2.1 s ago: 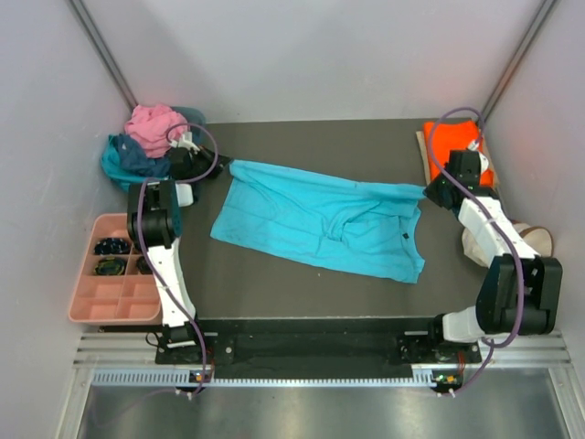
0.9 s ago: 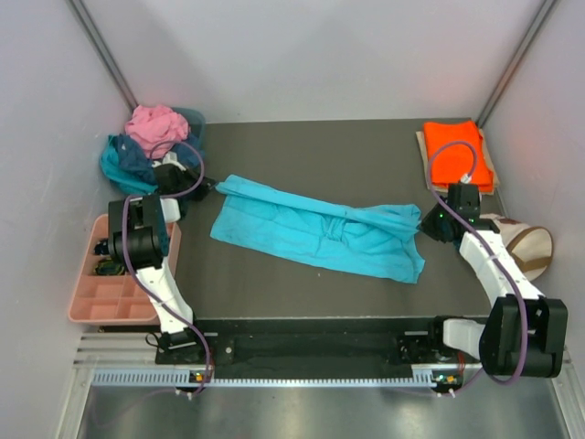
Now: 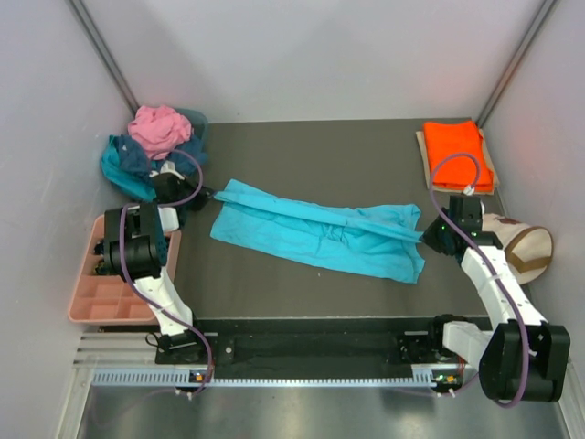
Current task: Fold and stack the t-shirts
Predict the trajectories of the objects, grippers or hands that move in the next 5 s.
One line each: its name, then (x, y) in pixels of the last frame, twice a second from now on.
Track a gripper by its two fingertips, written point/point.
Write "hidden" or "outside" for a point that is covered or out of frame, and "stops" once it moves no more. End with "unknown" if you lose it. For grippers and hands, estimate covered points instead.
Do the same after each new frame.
turquoise t-shirt: (322, 232) (322, 233) (322, 233) (322, 233) (322, 233) (322, 232) (322, 231) (322, 230) (328, 224) (336, 216) (340, 212)
robot's left gripper: (215, 191)/(215, 191) (214, 196)/(217, 193) (212, 210)/(215, 205) (210, 203)/(221, 191) (234, 192)/(247, 182) (243, 194)/(256, 186) stops
robot's right gripper: (424, 238)/(424, 238) (418, 248)/(418, 248) (415, 246)/(425, 254) (414, 231)/(425, 239) (411, 210)/(422, 219) (414, 202)/(424, 210) (411, 207)/(420, 214) (413, 205)/(413, 205) (412, 181)/(412, 181) (415, 161)/(424, 167) (389, 155)/(403, 162)

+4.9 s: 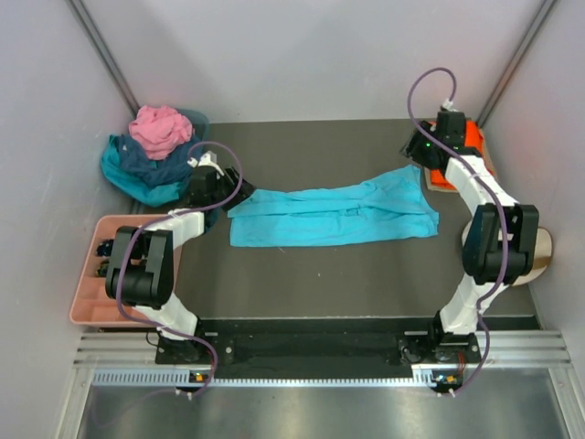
robot's left gripper: (241, 196)/(255, 188) (239, 199)/(259, 186) (239, 201)/(259, 187) (239, 205)/(259, 191) (241, 206)/(261, 192) (245, 197)/(265, 183) (245, 195)/(264, 182) (244, 199)/(264, 185) (244, 200)/(264, 187) (251, 195)/(271, 182) (274, 183)/(294, 172)
robot's right gripper: (401, 152)/(414, 159) (349, 183)/(367, 190) (346, 188)/(364, 196) (352, 207)/(370, 215) (359, 215)/(379, 223) (341, 197)/(361, 204) (312, 202)/(331, 206) (311, 206)/(330, 211) (318, 221)/(337, 226) (320, 222)/(340, 226) (328, 213)/(350, 216)

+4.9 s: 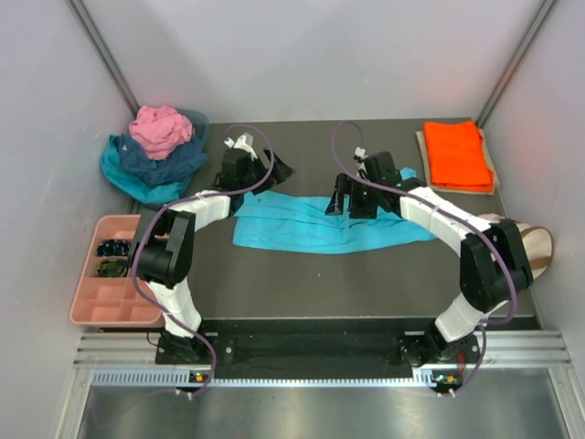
turquoise t-shirt: (339, 219) (339, 219) (340, 219) (340, 219) (338, 219) (341, 216) (342, 217) (342, 214) (341, 209) stops
robot's left gripper: (273, 181)/(293, 171) (273, 187)/(293, 177) (269, 199)/(291, 189) (260, 199)/(283, 188) (247, 198)/(269, 185) (247, 198)/(269, 185) (247, 198)/(269, 185) (246, 199)/(268, 185) (240, 208)/(263, 194) (235, 218)/(258, 203) (225, 212)/(249, 196)
robot's right gripper: (327, 213)/(348, 216) (332, 214)/(355, 217) (356, 181)/(380, 188) (357, 185)/(381, 191) (359, 184)/(384, 190) (387, 171)/(411, 180) (391, 181)/(414, 188) (405, 180)/(405, 180) (404, 168)/(404, 168) (401, 162)/(405, 164) (399, 124)/(416, 131)

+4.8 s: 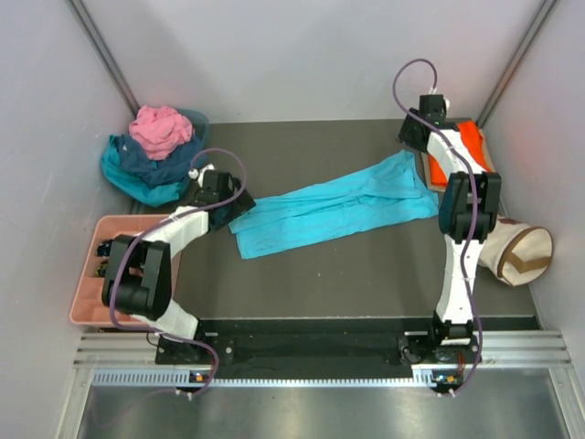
turquoise t-shirt: (340, 205) (339, 205) (338, 205) (338, 205) (338, 205) (338, 205) (338, 205) (338, 205) (339, 214) (350, 229) (364, 241)
robot's left gripper: (228, 220)/(252, 204) (216, 199)/(241, 183) (209, 197)/(234, 181) (210, 194)/(236, 178) (210, 193)/(235, 177) (210, 193)/(235, 177) (210, 194)/(236, 178) (210, 195)/(236, 179) (210, 194)/(236, 178) (223, 193)/(247, 178) (274, 189)/(297, 181)
robot's right gripper: (400, 141)/(416, 148) (372, 139)/(389, 146) (314, 230)/(331, 235) (272, 255)/(288, 261) (261, 249)/(277, 256) (256, 246)/(271, 253) (257, 244)/(264, 248) (261, 248)/(261, 248) (282, 270)/(282, 270) (326, 301)/(326, 301) (366, 318)/(366, 318)

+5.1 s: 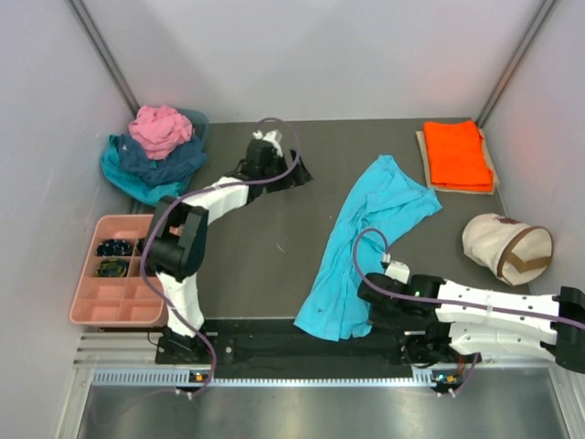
turquoise t-shirt: (367, 243) (372, 246) (375, 247) (375, 247) (375, 247) (375, 248) (370, 244) (358, 233) (340, 218) (327, 208) (327, 208)
robot's left gripper: (288, 185)/(311, 179) (342, 187)/(363, 187) (354, 183)/(373, 183) (357, 179)/(375, 179) (364, 183)/(380, 185) (371, 191)/(371, 191) (355, 180)/(355, 180) (335, 169)/(335, 169) (312, 159)/(312, 159) (292, 152)/(293, 152) (280, 164)/(298, 156)
robot's right gripper: (370, 320)/(370, 320) (383, 320)/(383, 320) (396, 323)/(396, 323) (395, 323)/(395, 323) (394, 323)/(394, 323) (394, 322)/(394, 322) (391, 321)/(391, 321) (379, 312)/(379, 312) (364, 292)/(369, 294) (370, 276)/(387, 281) (372, 264)/(389, 269)

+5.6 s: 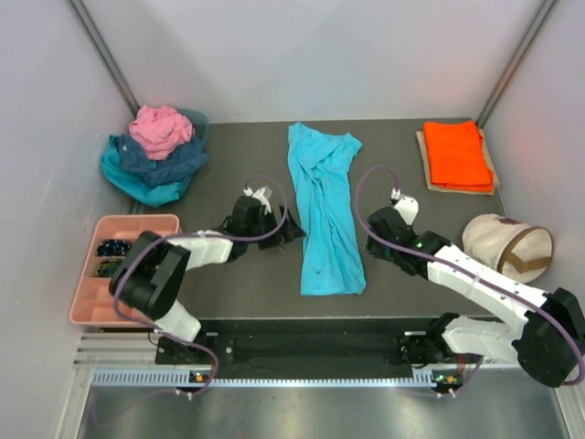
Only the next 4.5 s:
turquoise t-shirt: (326, 207) (326, 207) (326, 207) (326, 207) (323, 211) (319, 215) (316, 220) stops
robot's left gripper: (283, 241)/(305, 234) (285, 263)/(307, 258) (295, 290)/(304, 289) (304, 289)/(310, 289) (296, 293)/(296, 293) (280, 298)/(280, 298) (274, 305)/(274, 305) stops
robot's right gripper: (369, 243)/(385, 247) (365, 249)/(380, 253) (364, 249)/(379, 254) (365, 248)/(381, 253) (367, 251)/(382, 256) (363, 252)/(378, 256) (359, 258)/(374, 262) (350, 289)/(365, 293) (340, 292)/(354, 296) (339, 301)/(339, 301)

